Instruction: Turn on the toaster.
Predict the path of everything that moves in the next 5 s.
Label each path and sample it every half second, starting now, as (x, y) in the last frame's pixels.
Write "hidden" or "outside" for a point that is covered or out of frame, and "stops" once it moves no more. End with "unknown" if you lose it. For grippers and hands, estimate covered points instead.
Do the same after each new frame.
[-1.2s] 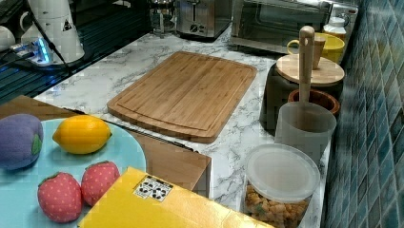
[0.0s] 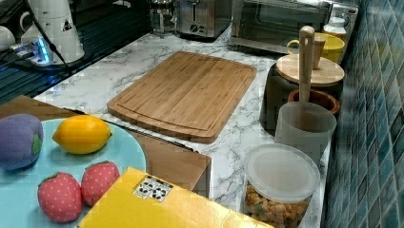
toaster lever: (194, 2) (194, 2) (194, 2) (194, 2) (194, 2) (194, 2) (194, 2) (194, 2) (194, 4) (193, 11) (193, 17)

